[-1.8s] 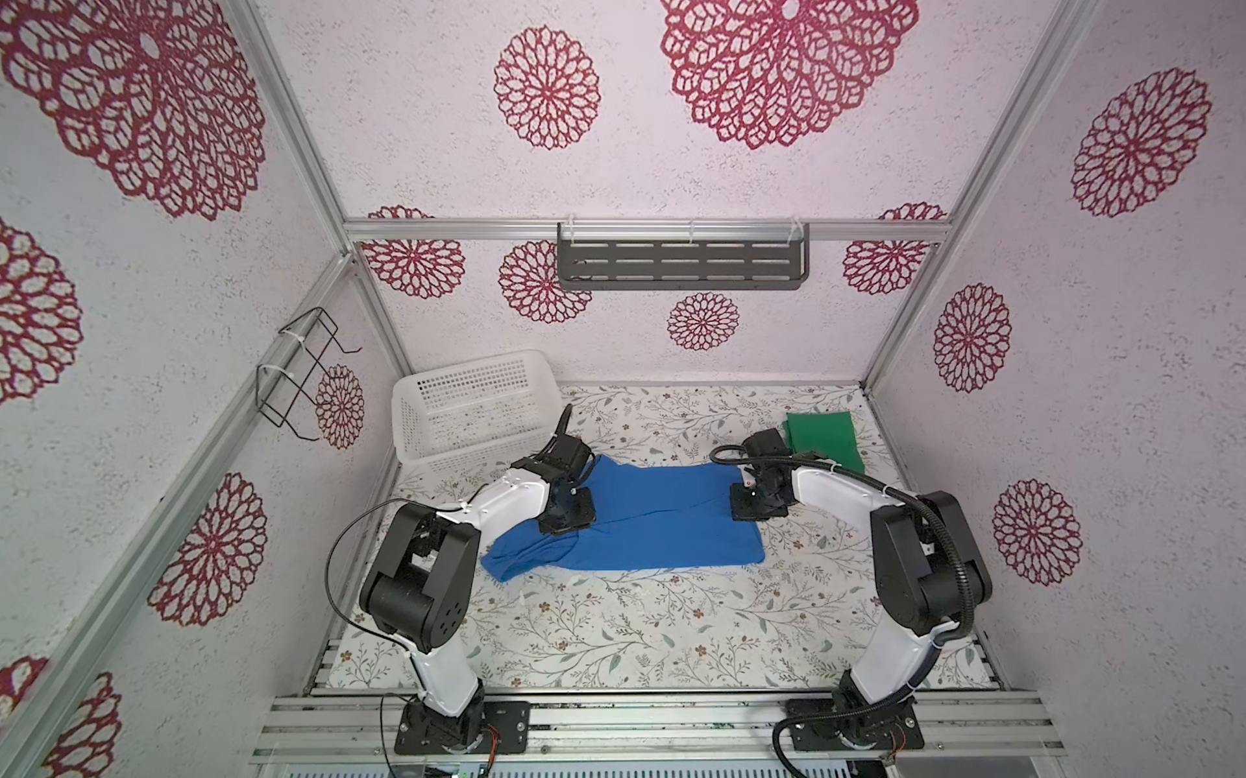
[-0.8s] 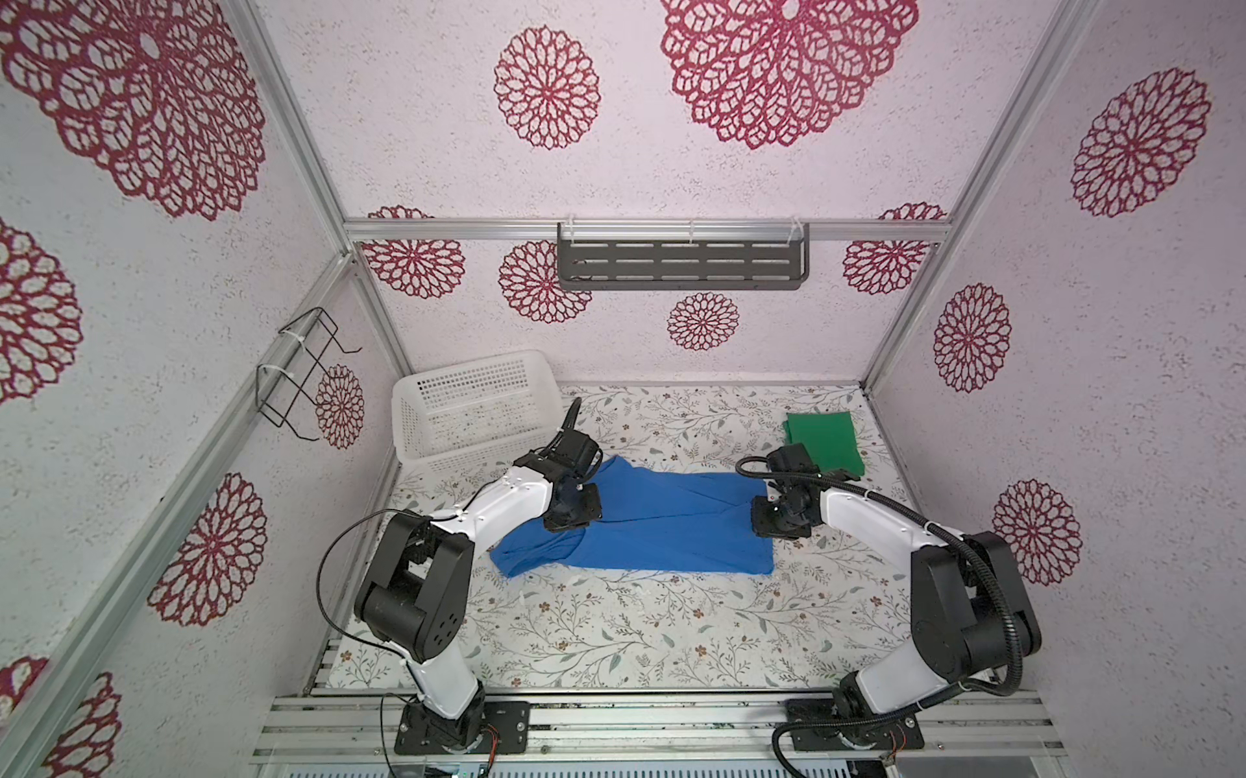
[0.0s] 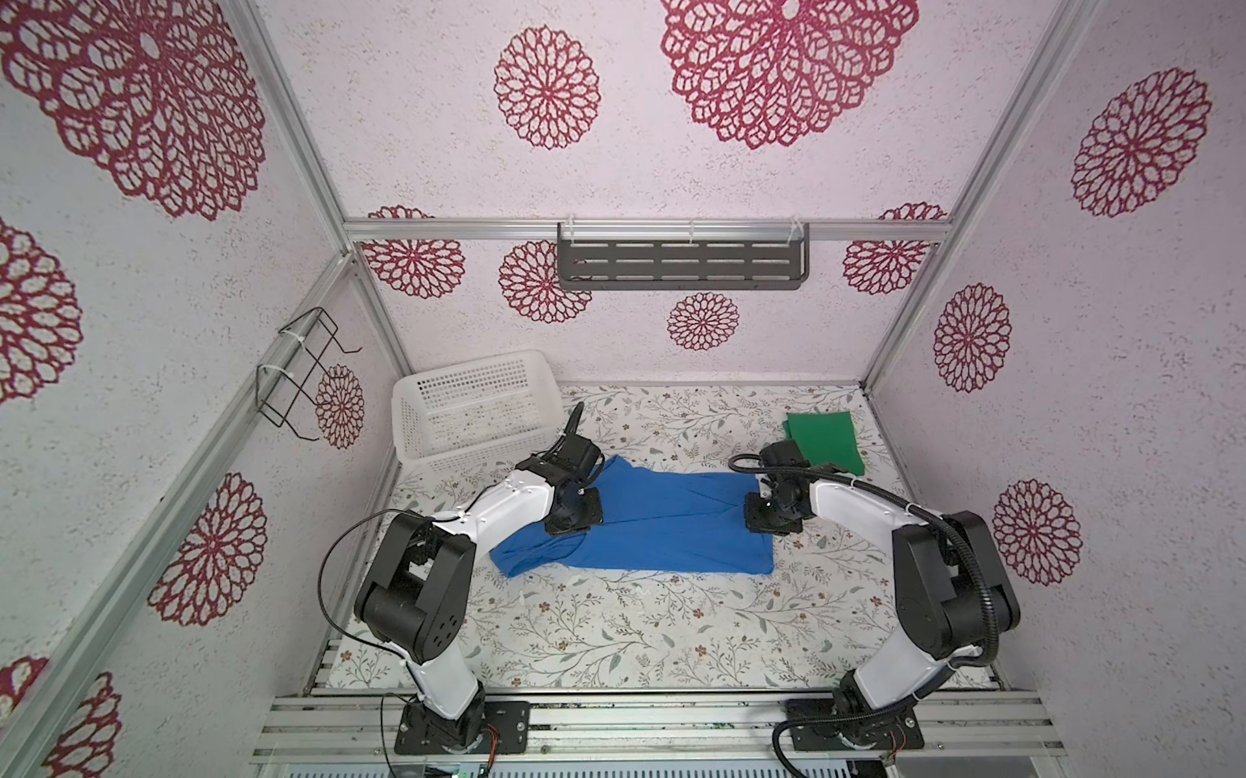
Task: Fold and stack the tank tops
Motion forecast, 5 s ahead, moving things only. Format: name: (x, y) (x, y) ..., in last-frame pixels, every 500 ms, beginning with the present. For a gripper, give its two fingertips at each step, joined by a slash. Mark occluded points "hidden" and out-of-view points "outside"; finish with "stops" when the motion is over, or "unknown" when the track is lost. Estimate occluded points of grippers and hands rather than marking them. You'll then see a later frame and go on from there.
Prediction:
robot's left gripper: (586, 524)/(587, 524) (587, 521)/(589, 521) (599, 510)/(600, 510) (579, 493)/(600, 493) (527, 562)/(551, 559) (540, 562)/(542, 561) (525, 529)/(526, 529) (504, 531)/(523, 524) (514, 513)/(537, 506) (543, 539)/(558, 533) (535, 537)/(547, 530)
robot's right gripper: (748, 524)/(760, 526) (763, 517)/(764, 517) (787, 538)/(789, 538) (775, 493)/(790, 496) (767, 526)/(784, 529) (759, 530)/(775, 533) (740, 537)/(754, 539) (740, 524)/(755, 525) (749, 544)/(761, 544) (753, 552)/(761, 553) (772, 554)/(781, 555)

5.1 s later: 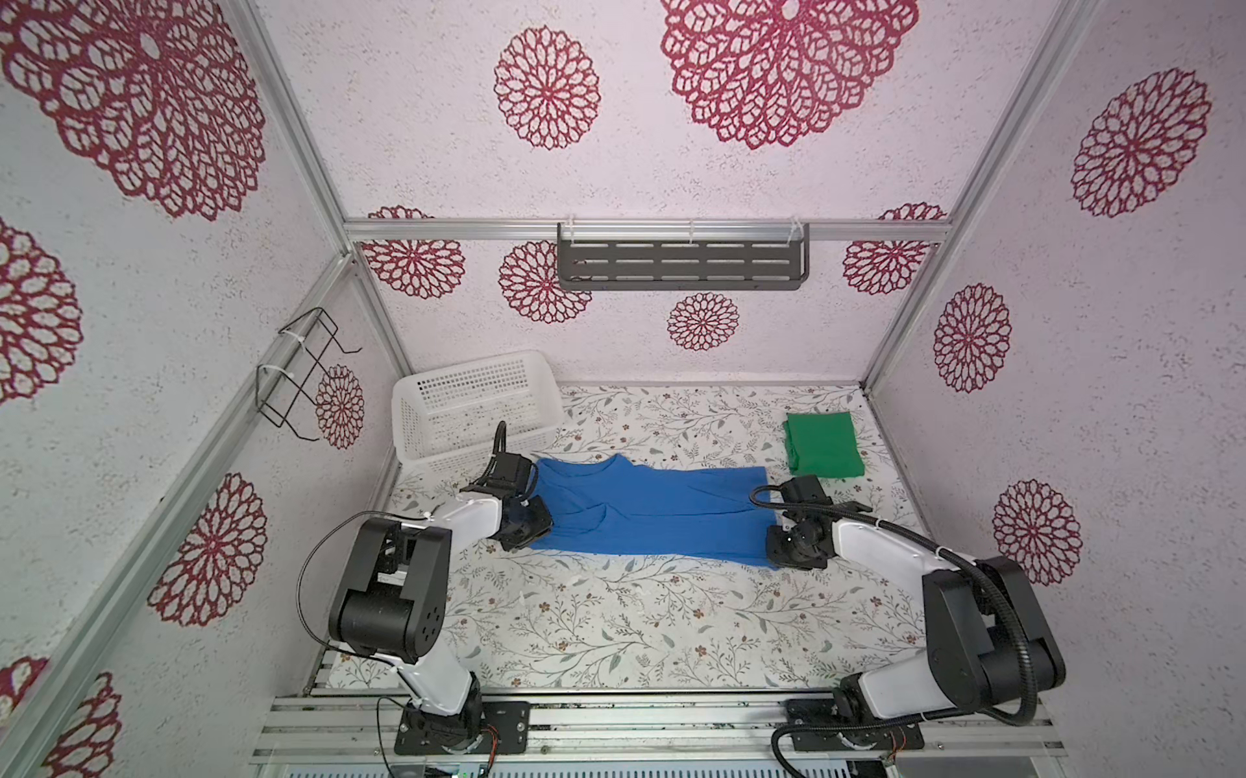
robot's left gripper: (535, 537)/(546, 531) (542, 480)/(566, 473) (593, 458)/(617, 457) (608, 460)/(626, 460) (617, 459)/(619, 459) (611, 462)/(613, 462) (603, 486)/(605, 486) (565, 517)/(598, 514) (510, 504)/(537, 494) (529, 495)/(530, 494) (508, 496)/(516, 492)
robot's right gripper: (773, 556)/(784, 558) (764, 495)/(787, 495) (755, 473)/(773, 472) (746, 479)/(764, 478) (748, 472)/(758, 471) (757, 466)/(758, 466) (766, 493)/(767, 493) (766, 514)/(785, 513) (741, 509)/(756, 510) (737, 528)/(749, 530) (740, 528)/(755, 531)

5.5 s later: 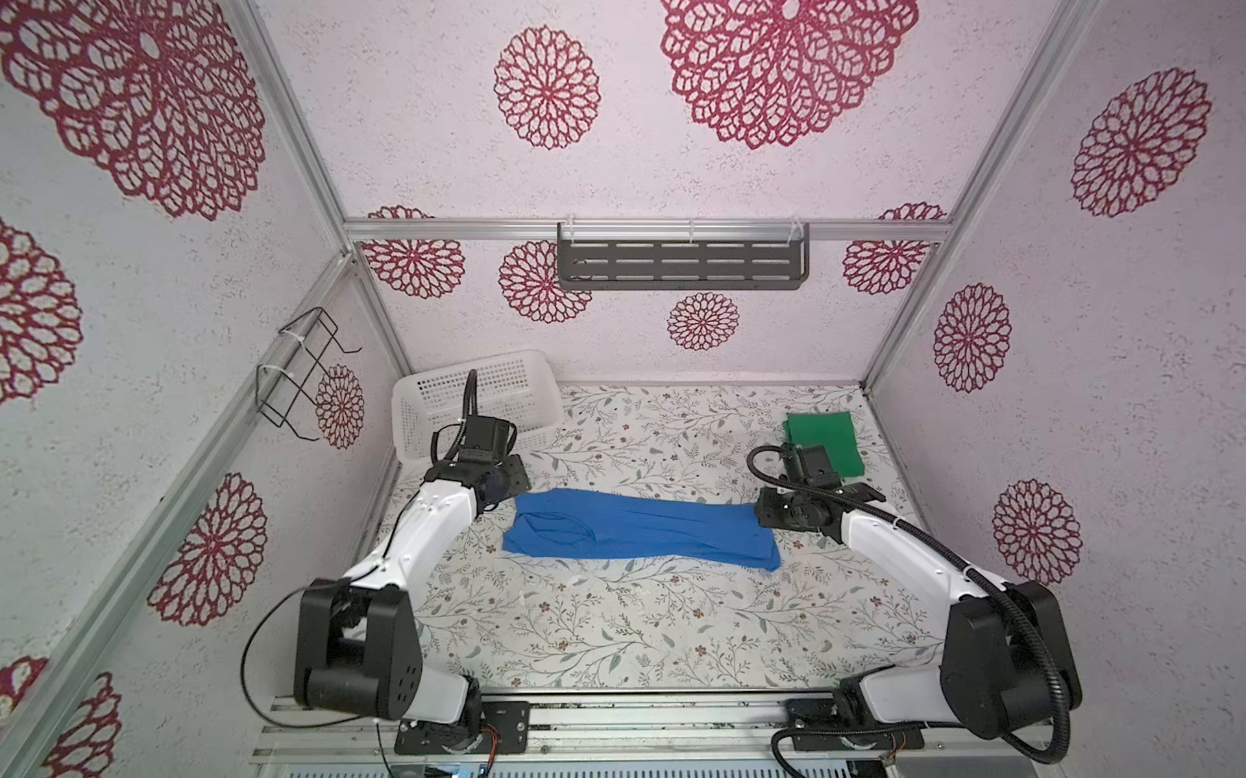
blue tank top: (641, 529) (641, 529) (642, 528) (644, 525) (644, 525) (643, 528) (641, 531) (668, 524) (678, 522) (679, 523) (659, 522)
robot's left gripper: (493, 489)/(523, 477) (588, 547)/(613, 539) (608, 538)/(610, 537) (596, 546)/(598, 545) (585, 528)/(607, 521) (605, 535)/(624, 531) (566, 534)/(589, 528) (594, 494)/(613, 490) (616, 453)/(651, 454) (619, 466)/(646, 464) (636, 448)/(663, 443)
robot's right gripper: (757, 510)/(774, 512) (762, 527)/(776, 530) (765, 507)/(766, 507) (770, 508)/(777, 508) (752, 498)/(769, 498) (754, 529)/(760, 530) (747, 519)/(759, 519) (745, 540)/(749, 540) (708, 564)/(750, 559) (724, 562)/(733, 560) (663, 594)/(680, 591)

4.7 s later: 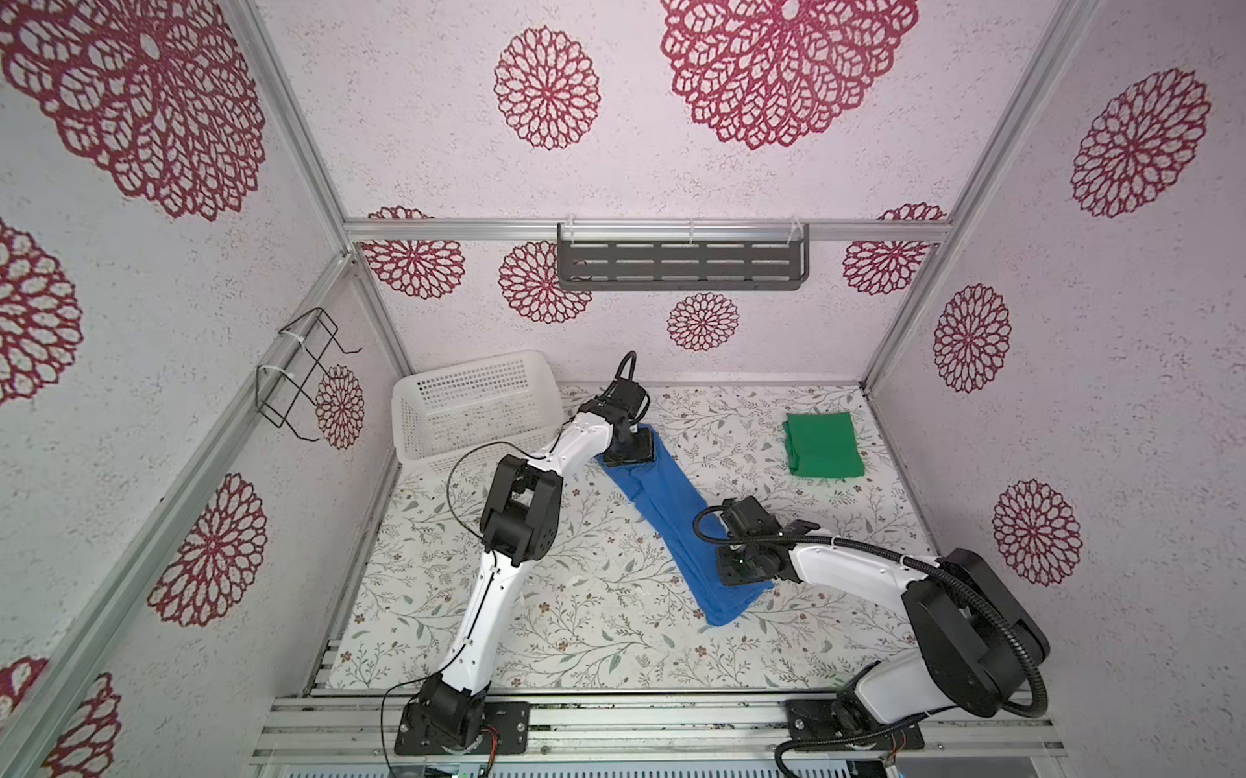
blue tank top: (679, 523) (648, 521) (648, 521) (648, 521) (648, 521) (648, 521) (647, 516) (639, 491) (635, 477) stops
robot's left gripper: (627, 460)/(653, 456) (633, 449)/(665, 444) (590, 449)/(635, 445) (594, 600)/(625, 585) (620, 621)/(637, 610) (628, 617)/(630, 616) (635, 601)/(637, 601) (612, 529)/(614, 528) (609, 475)/(611, 475) (587, 463)/(611, 450) (614, 501)/(635, 492)
robot's right gripper: (721, 571)/(732, 569) (643, 595)/(667, 590) (695, 589)/(716, 588) (691, 622)/(708, 625) (688, 624)/(704, 628) (689, 624)/(691, 625) (689, 610)/(690, 610) (683, 524)/(684, 524) (677, 481)/(678, 481) (670, 447)/(692, 446) (646, 501)/(656, 501)

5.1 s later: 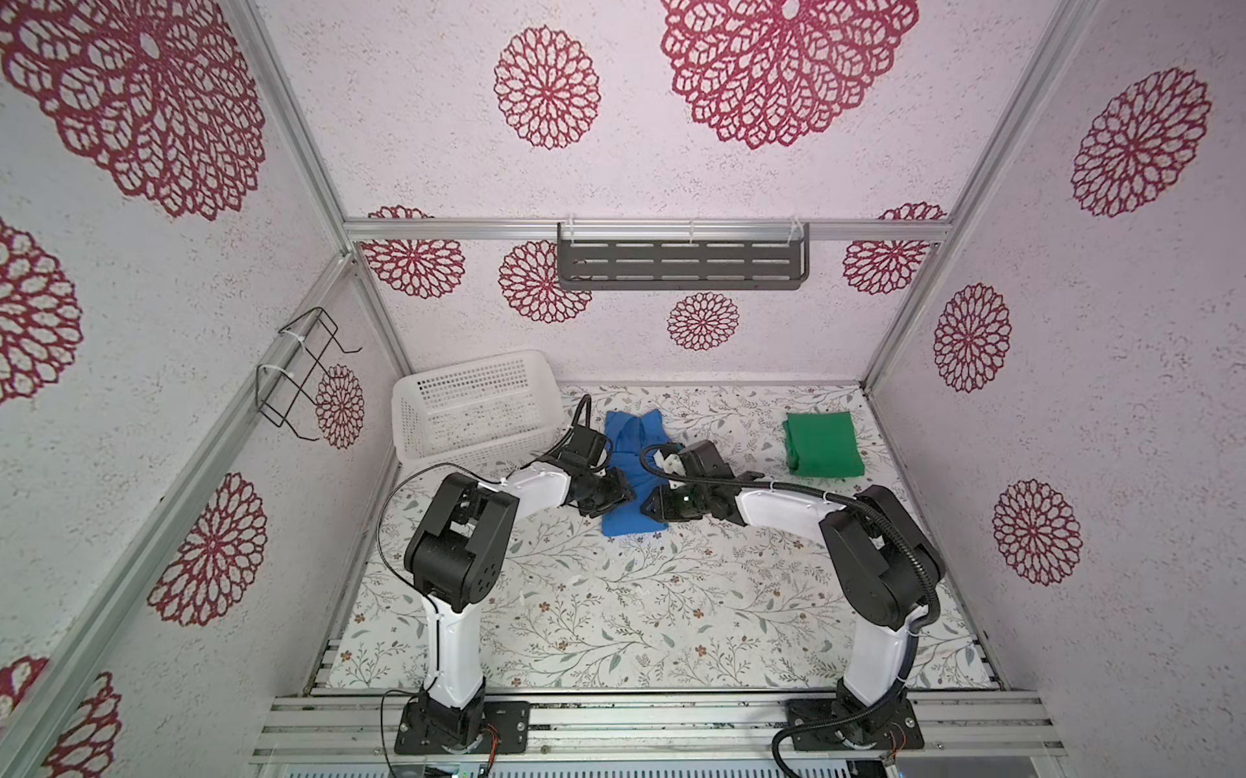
blue tank top: (635, 473) (635, 497) (635, 515) stops
robot's left gripper: (616, 506)/(636, 497) (603, 530)/(626, 520) (596, 528)/(613, 518) (587, 480)/(604, 469) (594, 549)/(611, 538) (611, 556)/(624, 546) (615, 554)/(620, 549) (614, 555)/(615, 555) (600, 581)/(609, 574) (613, 576)/(626, 568) (597, 598)/(616, 587)
robot's right gripper: (643, 508)/(652, 508) (668, 548)/(683, 549) (661, 509)/(673, 510) (657, 483)/(669, 484) (664, 528)/(674, 528) (657, 538)/(671, 539) (660, 543)/(663, 543) (670, 549)/(671, 549) (672, 558)/(677, 558) (661, 554)/(668, 553) (681, 581)/(690, 581)

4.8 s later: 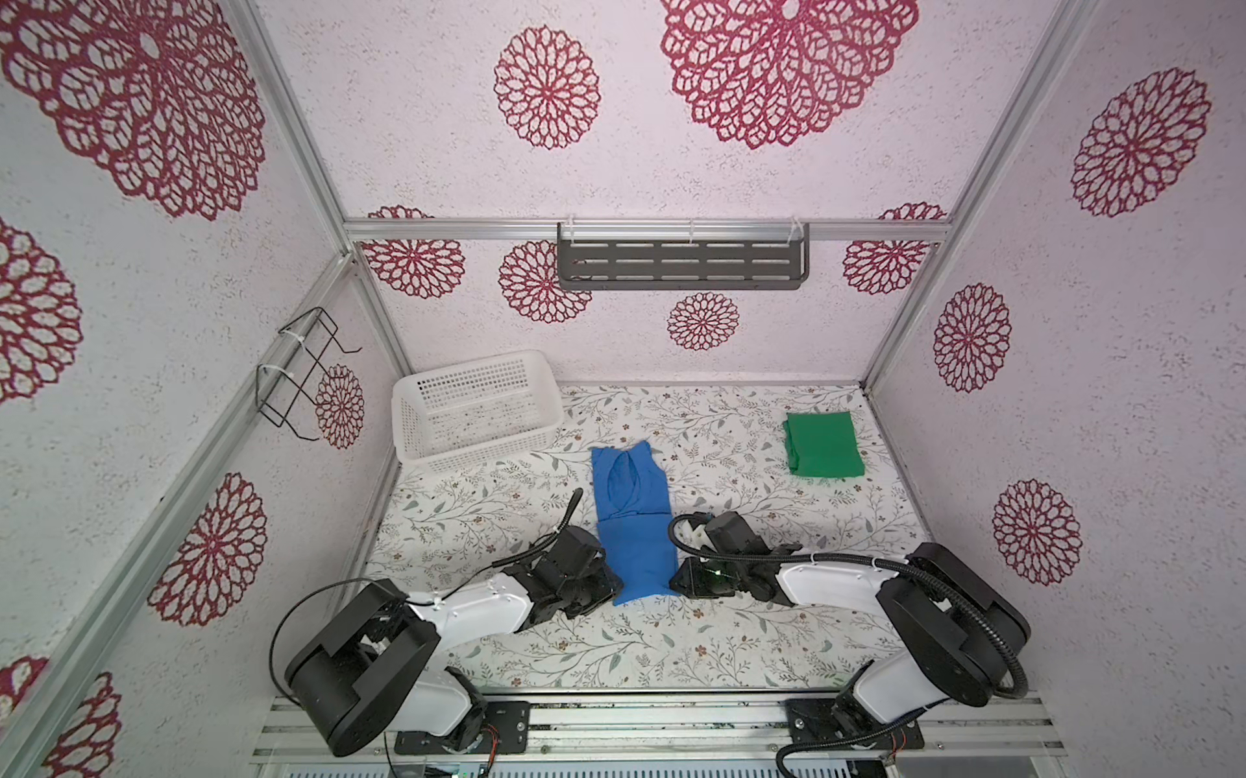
blue tank top: (635, 521) (635, 521) (635, 521) (635, 521) (635, 521) (633, 519) (631, 517) (625, 504) (625, 496) stops
robot's left gripper: (610, 594)/(623, 586) (592, 625)/(616, 602) (614, 614)/(627, 593) (613, 609)/(622, 592) (625, 593)/(625, 592) (619, 599)/(620, 598) (602, 568)/(603, 566) (590, 511)/(592, 510) (591, 473)/(598, 469) (586, 460)/(601, 451) (583, 492)/(591, 487)
robot's right gripper: (671, 584)/(678, 584) (682, 579)/(701, 583) (670, 592)/(687, 601) (664, 587)/(678, 596) (671, 592)/(675, 595) (683, 600)/(684, 601) (667, 561)/(668, 561) (660, 501)/(661, 501) (651, 467)/(660, 467) (655, 441)/(668, 440) (645, 486)/(665, 484)

